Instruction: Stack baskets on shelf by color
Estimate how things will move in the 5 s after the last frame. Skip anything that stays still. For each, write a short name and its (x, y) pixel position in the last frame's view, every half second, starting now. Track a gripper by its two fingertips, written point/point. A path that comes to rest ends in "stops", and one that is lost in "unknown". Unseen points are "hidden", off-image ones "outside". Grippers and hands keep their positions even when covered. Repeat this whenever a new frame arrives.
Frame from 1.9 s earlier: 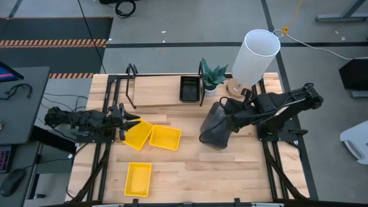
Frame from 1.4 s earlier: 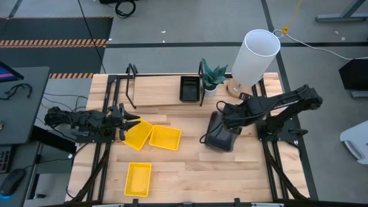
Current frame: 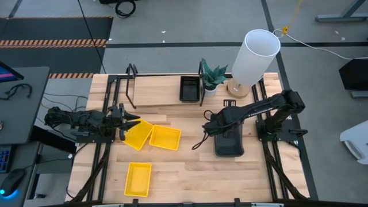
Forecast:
robot's right gripper: (228, 119)/(228, 116) (229, 117)/(229, 116) (228, 117)/(228, 117) (229, 116)/(229, 116) (225, 117)/(225, 117) (226, 123)/(226, 123) (222, 126)/(222, 124) (220, 131)/(219, 124) (220, 130)/(218, 123) (217, 129)/(217, 126) (217, 129)/(217, 128)

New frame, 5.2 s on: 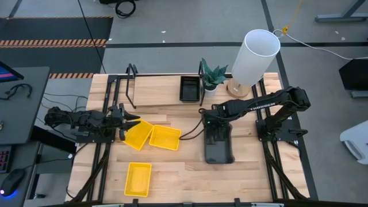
stack of gray baskets: (219, 142) (209, 140) (197, 137) (182, 123) (176, 112) (169, 96) (168, 90) (167, 84) (169, 86) (170, 90) (170, 91)
robot's right gripper: (213, 127)/(213, 127) (205, 124)/(205, 123) (194, 118)/(194, 118) (178, 104)/(178, 103) (172, 95)/(172, 94) (166, 78)/(166, 77) (164, 68)/(164, 67) (164, 68)/(164, 67) (165, 68)/(165, 67) (167, 76)/(167, 76) (167, 76)/(167, 75)

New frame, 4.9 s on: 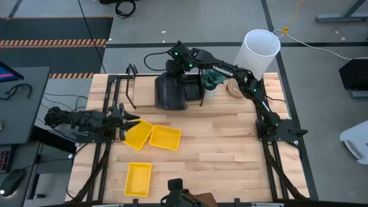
robot's right gripper: (167, 75)/(167, 75) (166, 74)/(166, 72) (166, 73)/(166, 69) (168, 87)/(168, 83) (164, 107)/(163, 103) (171, 112)/(169, 107) (171, 110)/(169, 104) (168, 109)/(166, 104) (169, 106)/(168, 101) (173, 103)/(172, 100) (178, 99)/(177, 95)

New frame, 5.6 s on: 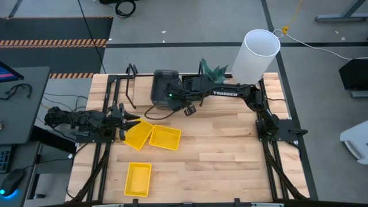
stack of gray baskets: (165, 90) (165, 90) (164, 87) (167, 85) (170, 83) stops
robot's right gripper: (179, 102)/(177, 96) (174, 106)/(171, 100) (173, 100)/(173, 98) (175, 96)/(175, 96) (180, 96)/(180, 96) (181, 97)/(181, 97) (181, 99)/(180, 97) (182, 97)/(180, 93) (192, 91)/(191, 87) (208, 99)/(208, 94) (218, 106)/(218, 101)

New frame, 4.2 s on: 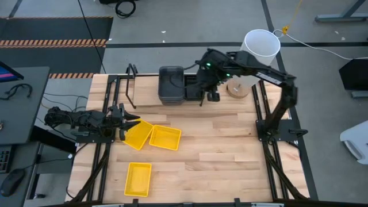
robot's left gripper: (140, 117)/(141, 121) (140, 117)/(141, 121) (140, 117)/(141, 121) (140, 117)/(141, 121) (140, 117)/(141, 121) (140, 117)/(141, 121) (140, 117)/(141, 121) (140, 117)/(141, 121) (140, 117)/(141, 121) (139, 114)/(139, 118) (137, 110)/(136, 113)
robot's right gripper: (199, 91)/(198, 87) (212, 104)/(212, 100) (220, 107)/(220, 103) (230, 110)/(230, 106) stops

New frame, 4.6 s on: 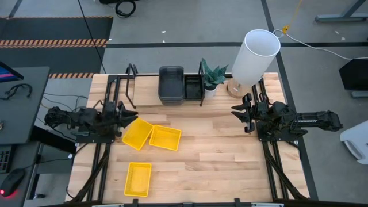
yellow basket: (137, 134) (137, 134) (137, 134) (137, 134) (137, 134) (137, 134) (137, 132) (141, 131) (146, 129) (153, 129) (163, 135)
robot's left gripper: (139, 113)/(138, 116) (136, 108)/(135, 110) (145, 118)/(146, 121) (141, 141)/(142, 144) (137, 146)/(139, 150) (142, 139)/(146, 144) (140, 140)/(143, 144) (136, 140)/(136, 140) (135, 134)/(135, 134) (154, 142)/(154, 142) (161, 146)/(161, 146)

